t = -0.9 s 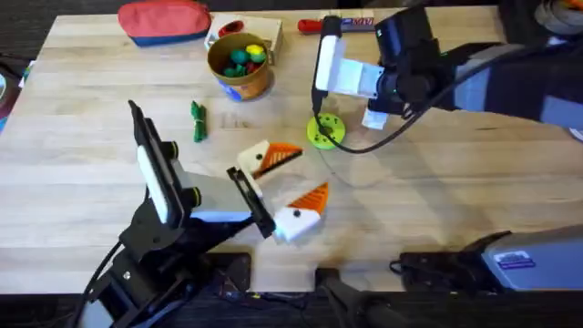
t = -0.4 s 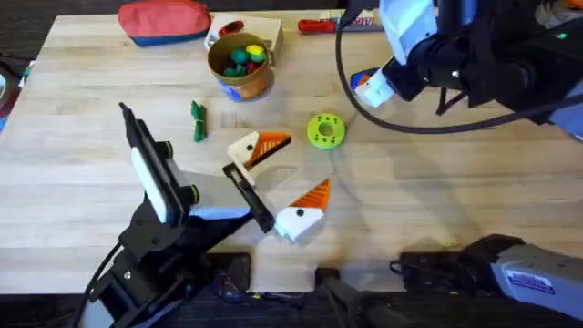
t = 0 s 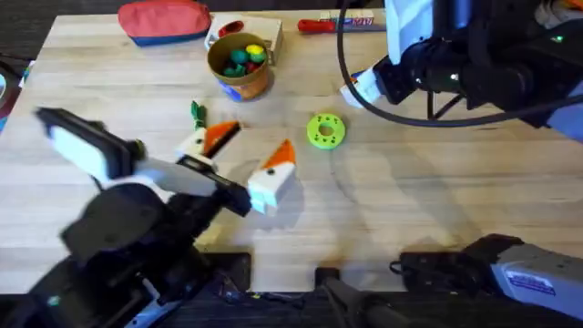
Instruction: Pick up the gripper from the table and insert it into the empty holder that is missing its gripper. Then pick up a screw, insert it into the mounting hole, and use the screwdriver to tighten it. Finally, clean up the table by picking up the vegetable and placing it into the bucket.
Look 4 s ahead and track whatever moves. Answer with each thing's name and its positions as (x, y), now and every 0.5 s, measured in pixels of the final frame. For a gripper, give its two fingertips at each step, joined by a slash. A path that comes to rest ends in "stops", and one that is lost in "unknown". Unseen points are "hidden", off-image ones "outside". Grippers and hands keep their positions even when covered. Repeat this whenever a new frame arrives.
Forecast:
green toy vegetable: (199, 121) hidden (199, 121) (199, 121) (205, 122) (188, 113) (162, 59) (214, 49) (226, 52)
robot's left gripper: (245, 127)/(291, 142) (210, 95)/(264, 92) (157, 120)/(201, 103) (182, 118)/(221, 114) (200, 118)/(219, 117) (208, 122)/(208, 122) (172, 45)/(172, 45) (218, 34)/(219, 34) (200, 35)/(239, 20)

